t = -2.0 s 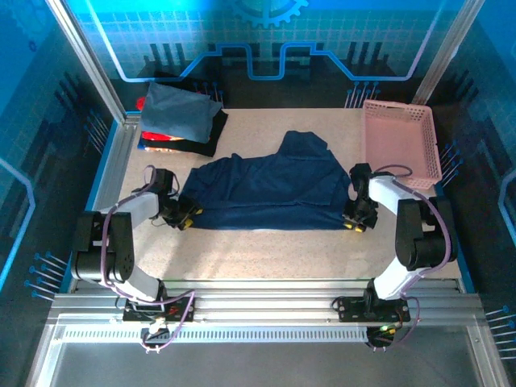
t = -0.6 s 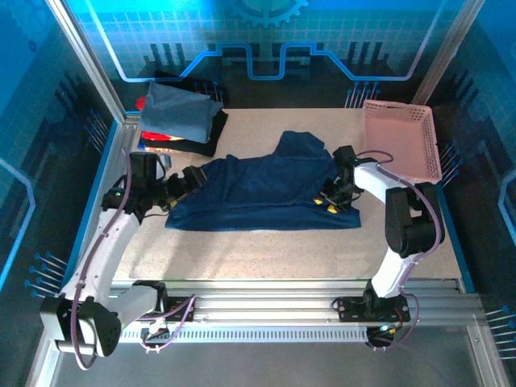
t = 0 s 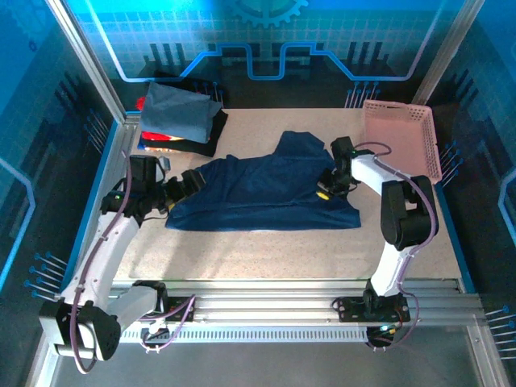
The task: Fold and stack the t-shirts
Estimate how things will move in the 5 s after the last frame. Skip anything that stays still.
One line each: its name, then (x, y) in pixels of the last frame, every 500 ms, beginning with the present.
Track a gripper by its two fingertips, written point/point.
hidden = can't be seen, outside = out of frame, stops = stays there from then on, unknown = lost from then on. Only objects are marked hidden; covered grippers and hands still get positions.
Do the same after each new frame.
navy blue t-shirt: (269, 191) (269, 191) (269, 190) (268, 189) (269, 189) (270, 190) (273, 205) stops
robot's left gripper: (178, 197)/(201, 182) (179, 207)/(202, 192) (178, 213)/(201, 198) (177, 217)/(200, 201) (183, 206)/(196, 195) (186, 221)/(192, 216) (184, 242)/(190, 236) (174, 222)/(187, 205) (181, 203)/(192, 195) (187, 199)/(194, 194) (183, 175)/(184, 175)
robot's right gripper: (321, 195)/(321, 195) (305, 174)/(305, 175) (293, 164)/(294, 165) (289, 158)/(305, 166) (338, 189)/(347, 195) (330, 209)/(337, 213) (338, 223)/(345, 226) (337, 219)/(353, 226) (316, 196)/(337, 201) (308, 205)/(328, 209) (315, 224)/(336, 228)

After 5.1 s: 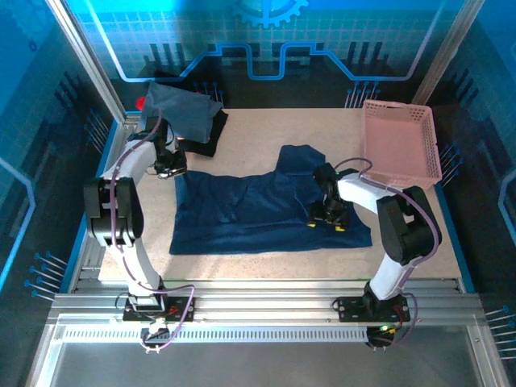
robot's left gripper: (182, 172)/(183, 172) (166, 175)/(173, 172) (171, 191)/(179, 185) (176, 189)/(181, 184) (178, 174)/(178, 173) (176, 182)/(182, 175) (178, 180)/(182, 176) (179, 164)/(180, 163) (172, 168)/(186, 159) (194, 192)/(203, 185) (190, 224)/(196, 217)
robot's right gripper: (315, 225)/(336, 229) (315, 225)/(336, 228) (315, 225)/(336, 228) (315, 225)/(336, 228) (315, 225)/(336, 228) (315, 225)/(335, 228) (315, 225)/(335, 228) (314, 225)/(335, 228) (314, 225)/(335, 227) (315, 202)/(338, 207) (324, 211)/(343, 218)

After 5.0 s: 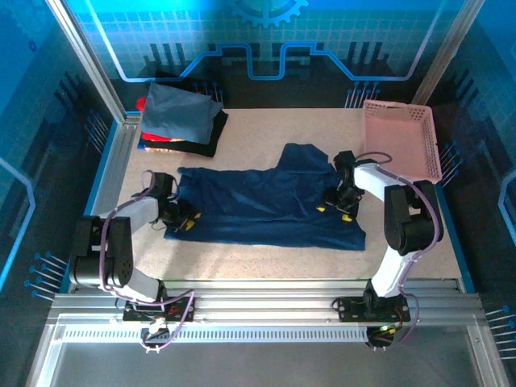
robot's left gripper: (192, 223)/(197, 216) (183, 236)/(192, 224) (177, 167)/(190, 154) (187, 174)/(199, 164) (177, 181)/(190, 170) (165, 182)/(177, 170) (167, 188)/(179, 177) (166, 192)/(178, 180) (165, 189)/(176, 177) (162, 186)/(172, 173) (160, 183)/(169, 173)
robot's right gripper: (323, 210)/(343, 218) (325, 213)/(345, 222) (316, 150)/(337, 155) (316, 153)/(331, 155) (320, 154)/(331, 159) (323, 157)/(326, 159) (321, 150)/(323, 151) (317, 150)/(326, 153) (314, 132)/(325, 136) (311, 148)/(319, 151) (314, 150)/(314, 150)

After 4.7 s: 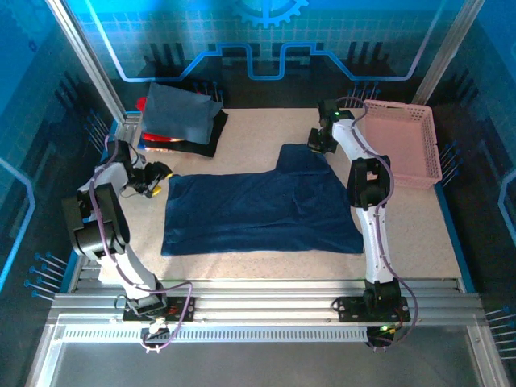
navy blue t-shirt: (268, 207) (268, 207) (268, 207) (266, 205) (264, 204) (263, 206) (263, 211) (265, 218) (264, 221) stops
robot's left gripper: (161, 187)/(170, 175) (164, 180)/(172, 171) (174, 177)/(179, 173) (170, 174)/(170, 174) (166, 173)/(166, 172) (164, 173)/(164, 173) (161, 183)/(162, 183) (160, 201)/(160, 201) (159, 218)/(159, 218) (153, 225)/(162, 219) (188, 177)/(206, 169)
robot's right gripper: (314, 150)/(315, 150) (314, 150)/(314, 150) (313, 151)/(314, 151) (318, 146)/(319, 146) (319, 138)/(320, 138) (325, 145)/(326, 145) (335, 162)/(335, 162) (341, 179)/(342, 179) (344, 205)/(344, 206) (339, 221)/(348, 224) (320, 191)/(333, 193)

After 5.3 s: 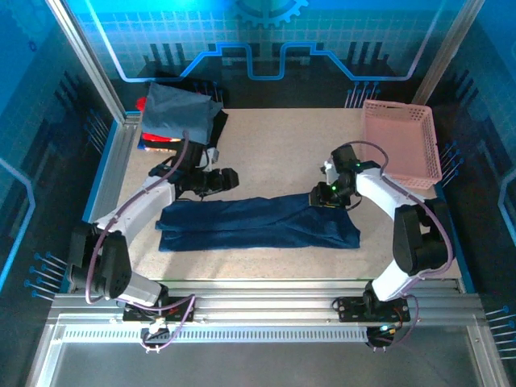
robot's left gripper: (219, 187)/(236, 182) (227, 195)/(243, 191) (227, 195)/(244, 192) (227, 199)/(244, 195) (244, 206)/(260, 203) (263, 201)/(279, 198) (271, 210)/(287, 208) (262, 214)/(278, 214) (259, 214)/(276, 214) (255, 211)/(272, 208) (254, 212)/(271, 210)
robot's right gripper: (313, 203)/(324, 204) (306, 212)/(317, 211) (307, 210)/(312, 210) (301, 214)/(301, 214) (297, 225)/(304, 224) (321, 205)/(337, 206) (327, 211)/(331, 211) (324, 183)/(327, 183) (307, 174)/(322, 175) (288, 210)/(301, 204) (293, 213)/(300, 209)

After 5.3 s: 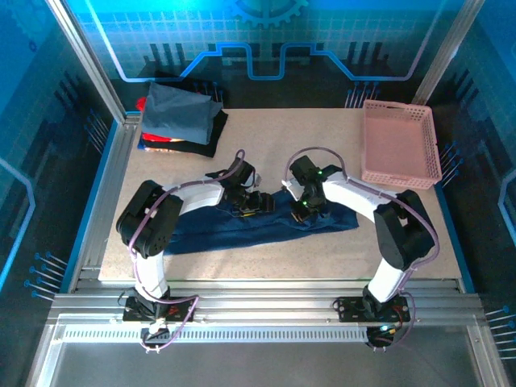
navy blue t-shirt: (260, 218) (262, 218) (263, 219) (263, 219) (261, 217) (253, 210) (244, 201) (245, 200) (245, 200) (247, 200) (253, 202)
robot's left gripper: (254, 212)/(270, 209) (254, 212)/(270, 209) (272, 200)/(288, 198) (267, 206)/(283, 204) (243, 203)/(259, 199) (209, 215)/(226, 207) (203, 216)/(221, 206) (194, 241)/(213, 230) (195, 242)/(213, 232) (192, 238)/(210, 227) (186, 225)/(205, 217)
robot's right gripper: (298, 216)/(299, 215) (298, 233)/(302, 231) (305, 214)/(313, 213) (342, 232)/(346, 233) (323, 224)/(330, 226) (313, 192)/(321, 195) (301, 157)/(312, 161) (284, 155)/(300, 159) (290, 168)/(305, 172) (296, 175)/(306, 178) (310, 208)/(321, 213)

